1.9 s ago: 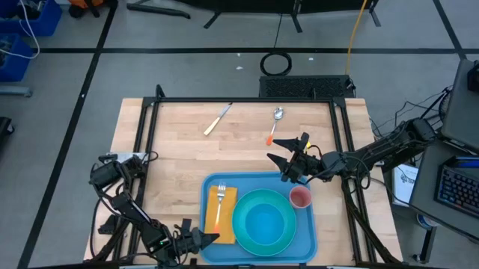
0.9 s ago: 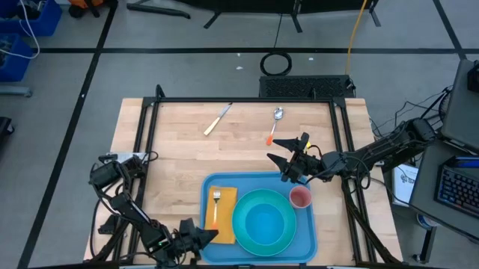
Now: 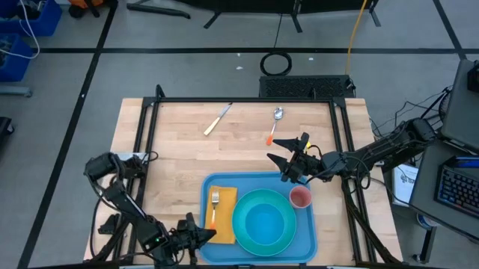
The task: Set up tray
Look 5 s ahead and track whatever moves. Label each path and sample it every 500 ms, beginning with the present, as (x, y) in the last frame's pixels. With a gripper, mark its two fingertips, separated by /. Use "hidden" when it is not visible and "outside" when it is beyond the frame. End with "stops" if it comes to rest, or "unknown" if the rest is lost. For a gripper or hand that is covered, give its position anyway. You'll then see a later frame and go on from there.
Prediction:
robot's left gripper: (217, 231)/(217, 231) (217, 229)/(217, 229) (216, 228)/(216, 228) (216, 229)/(216, 228) (216, 232)/(217, 228) (216, 232)/(217, 228) (216, 234)/(217, 228) (216, 239)/(218, 228) (216, 239)/(218, 225) (220, 221)/(222, 218) (225, 215)/(225, 216)

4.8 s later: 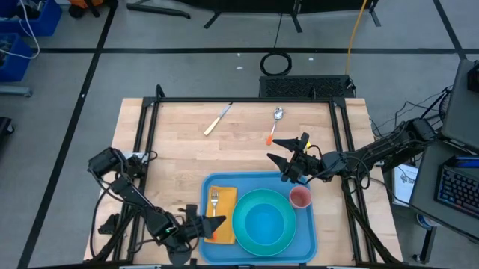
robot's left gripper: (225, 217)/(226, 217) (224, 208)/(224, 208) (226, 196)/(227, 197) (230, 190)/(231, 191) (224, 190)/(225, 191) (223, 191)/(224, 192) (223, 191)/(224, 192) (223, 191)/(224, 192) (223, 191)/(224, 192) (223, 195)/(224, 196) (217, 192)/(218, 194)
robot's right gripper: (267, 153)/(273, 140) (267, 153)/(273, 140) (267, 153)/(273, 140) (267, 153)/(273, 140) (267, 153)/(273, 140) (267, 153)/(273, 140) (267, 155)/(272, 142) (265, 161)/(271, 145) (266, 157)/(271, 143) (265, 142)/(272, 133) (276, 118)/(285, 114)

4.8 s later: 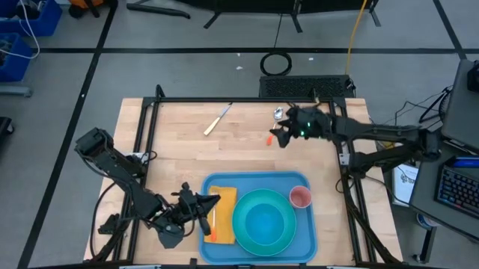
robot's left gripper: (220, 195)/(221, 197) (216, 190)/(217, 191) (214, 193)/(215, 194) (210, 196)/(211, 198) stops
robot's right gripper: (270, 130)/(277, 123) (275, 118)/(285, 115) (268, 119)/(279, 117) (270, 120)/(279, 119) (271, 124)/(280, 122) (270, 125)/(279, 124) (270, 129)/(278, 128) (271, 128)/(278, 128) (275, 129)/(276, 128) (275, 129)/(275, 129) (272, 127)/(272, 127)

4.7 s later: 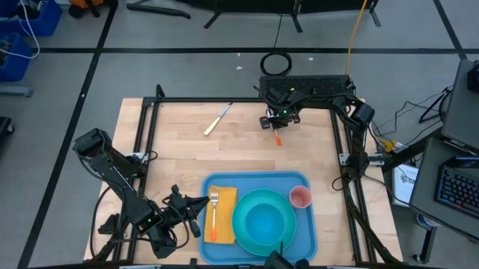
spoon with orange handle: (274, 126) (269, 124) (261, 119) (251, 125) (240, 139) (230, 153) (230, 161) (233, 168) (235, 174) (237, 172) (236, 168)
robot's left gripper: (209, 197)/(210, 199) (210, 198)/(210, 200) (210, 198)/(211, 200) (214, 195)/(215, 197) (218, 199)/(219, 201) (219, 193)/(220, 194) (211, 186)/(214, 189) (215, 185)/(220, 194) (216, 177)/(222, 186) (222, 170)/(228, 178) (226, 168)/(232, 177)
robot's right gripper: (274, 128)/(274, 128) (270, 126)/(270, 126) (262, 121)/(262, 121) (248, 126)/(248, 126) (236, 141)/(236, 141) (229, 155)/(229, 155) (233, 159)/(233, 159) (230, 180)/(230, 180) (233, 179)/(233, 179) (233, 175)/(233, 175) (232, 170)/(232, 170)

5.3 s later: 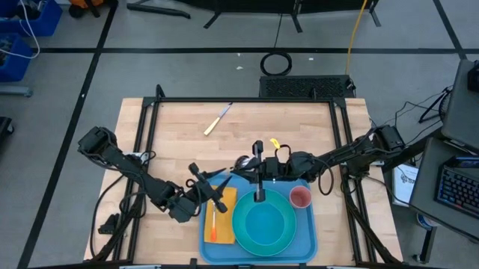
spoon with orange handle: (235, 167) (234, 171) (233, 180) (230, 189) (224, 196) (219, 204) (218, 211) (219, 217) (220, 222) (225, 222) (230, 220)
robot's left gripper: (227, 168)/(232, 175) (229, 170)/(230, 172) (230, 177)/(230, 178) (228, 192)/(228, 193) (224, 209)/(224, 209) (220, 223)/(220, 223) (222, 239)/(222, 239) (221, 245)/(221, 245) (223, 247)/(223, 248) (225, 248)/(225, 248) (229, 245)/(229, 245)
robot's right gripper: (231, 169)/(231, 169) (231, 168)/(231, 168) (231, 174)/(231, 173) (236, 186)/(236, 184) (243, 197)/(243, 196) (247, 178)/(247, 178) (251, 169)/(251, 168) (248, 173)/(248, 173) (253, 175)/(252, 173) (246, 183)/(244, 178) (243, 196)/(239, 190)

